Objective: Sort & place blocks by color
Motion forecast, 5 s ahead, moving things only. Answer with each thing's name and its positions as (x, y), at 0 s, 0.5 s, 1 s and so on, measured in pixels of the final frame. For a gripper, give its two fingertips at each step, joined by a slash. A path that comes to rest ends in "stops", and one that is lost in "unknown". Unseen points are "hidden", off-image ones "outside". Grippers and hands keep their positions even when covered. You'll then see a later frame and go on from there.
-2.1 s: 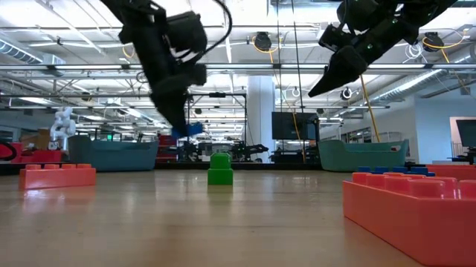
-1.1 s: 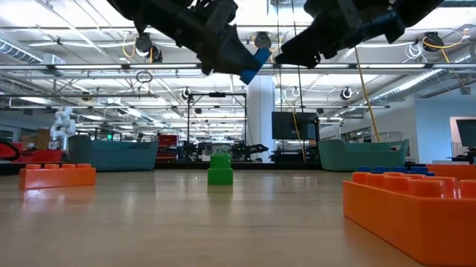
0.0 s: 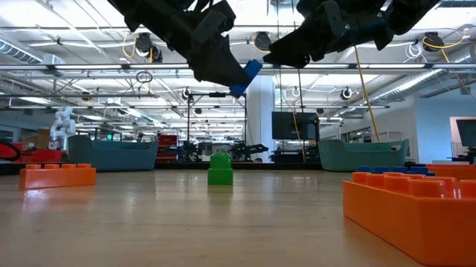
blue block: (245, 79) (245, 78) (245, 77) (250, 83) (255, 88) (311, 70) (417, 46) hidden hidden hidden hidden
robot's left gripper: (246, 86)/(249, 82) (247, 85)/(250, 81) (247, 84)/(250, 80) (248, 84)/(250, 79) (240, 89)/(244, 85) (233, 78)/(237, 73) (234, 77)/(239, 73) (234, 74)/(238, 71) (238, 70)/(242, 70) (242, 66)/(246, 63) (253, 46)/(260, 38)
robot's right gripper: (271, 49)/(266, 59) (261, 50)/(256, 62) (253, 58)/(249, 68) (254, 71)/(252, 75) (262, 84)/(260, 86) (317, 64)/(311, 69) (430, 25)/(415, 45) outside outside outside outside

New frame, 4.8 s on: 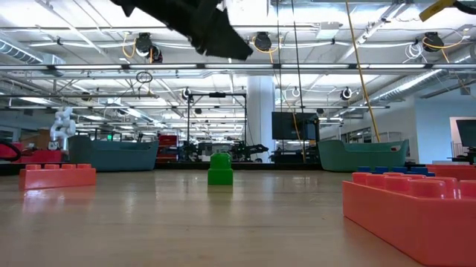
wide orange block: (454, 175) (454, 175) (454, 175) (455, 175) (459, 172) (460, 172) (419, 157) (377, 142) (335, 127) (313, 100) (291, 74)
robot's left gripper: (248, 56)/(253, 51) (256, 60)/(260, 49) (258, 75)/(262, 64) (253, 88)/(257, 80) (249, 93)/(252, 85) (250, 92)/(252, 84) (249, 92)/(253, 84) (252, 89)/(255, 81) (252, 88)/(256, 81) (263, 69)/(268, 62) (273, 45)/(279, 34)
robot's right gripper: outside outside (428, 128)/(414, 131) (443, 160)/(426, 154) (455, 166)/(437, 160) (475, 166)/(460, 157) outside/(468, 166) (462, 174)/(457, 172) (333, 127)/(331, 128) (282, 62)/(280, 64) (281, 68)/(280, 69)

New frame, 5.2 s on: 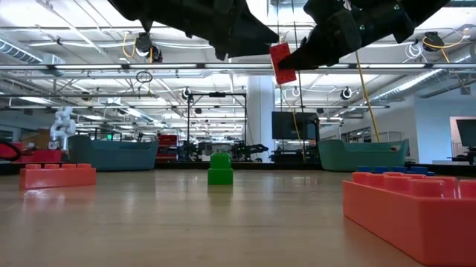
wide orange block: (283, 63) (280, 60) (279, 59) (281, 59) (283, 69) (282, 68) (283, 69) (254, 82) (214, 85) (158, 108) (126, 123)
robot's left gripper: (272, 49)/(278, 38) (270, 51)/(277, 42) (271, 47)/(278, 37) (283, 63)/(289, 58) (280, 53)/(288, 44) (281, 54)/(287, 47) (283, 59)/(286, 56) (257, 67)/(260, 65) (218, 74)/(221, 74) (165, 100)/(170, 102) (134, 117)/(140, 121)
robot's right gripper: (280, 66)/(279, 68) (277, 57)/(276, 59) (277, 61)/(275, 63) (278, 62)/(276, 64) (281, 72)/(280, 73) (280, 69)/(278, 71) (280, 69)/(278, 71) (283, 82)/(282, 83) (289, 95)/(291, 90) stops

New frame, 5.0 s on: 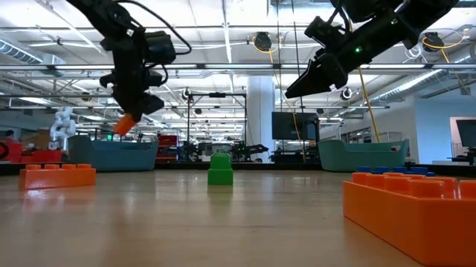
long orange block: (58, 177) (58, 177) (58, 177) (58, 177) (58, 177) (59, 177) (59, 177) (77, 163) (120, 127) (124, 118) hidden
robot's left gripper: (134, 117)/(140, 121) (131, 117)/(144, 126) (177, 109)/(186, 102) (109, 112)/(116, 103) (61, 144)/(68, 142) (56, 175)/(62, 186) (59, 183)/(64, 193) (67, 183)/(66, 188) (128, 130)/(132, 133) (119, 119)/(125, 122) (116, 118)/(135, 125)
robot's right gripper: (288, 94)/(291, 90) (288, 94)/(290, 90) (293, 102)/(296, 96) (306, 87)/(308, 85) (307, 75)/(311, 72) (304, 70)/(308, 67) (307, 74)/(310, 71) (310, 75)/(312, 73) (313, 78)/(314, 76) (304, 70)/(308, 64) (303, 71)/(309, 66)

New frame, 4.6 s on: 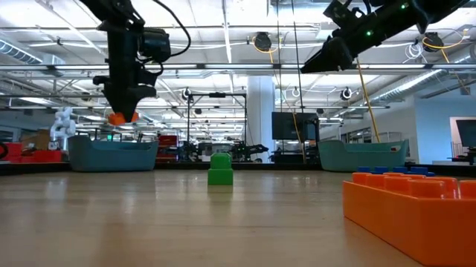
robot's left gripper: (122, 119)/(130, 122) (121, 120)/(141, 124) (175, 108)/(186, 102) (191, 100)/(203, 90) (204, 98)/(212, 82) (210, 100)/(219, 87) (211, 100)/(220, 87) (212, 101)/(219, 85) (205, 112)/(213, 102) (208, 145)/(211, 147) (210, 144)/(229, 138)
robot's right gripper: (303, 69)/(308, 64) (303, 71)/(309, 66) (300, 74)/(305, 72) (298, 100)/(301, 98) (279, 101)/(280, 104) (278, 101)/(279, 103) (277, 97)/(277, 101) (279, 97)/(277, 101) (299, 110)/(289, 116) (297, 108)/(286, 113) (299, 112)/(289, 116)

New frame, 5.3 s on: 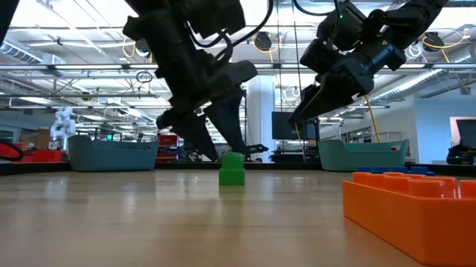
green block: (232, 170) (237, 171) (234, 171) (234, 171) (239, 170) (251, 170) stops
robot's left gripper: (216, 160)/(238, 154) (221, 161)/(242, 152) (218, 147)/(240, 133) (216, 152)/(240, 140) (211, 177)/(234, 171) (212, 169)/(219, 173) (228, 150)/(218, 166) (245, 142)/(232, 160) (252, 134)/(241, 140) (252, 175)/(238, 184) (247, 179)/(242, 184)

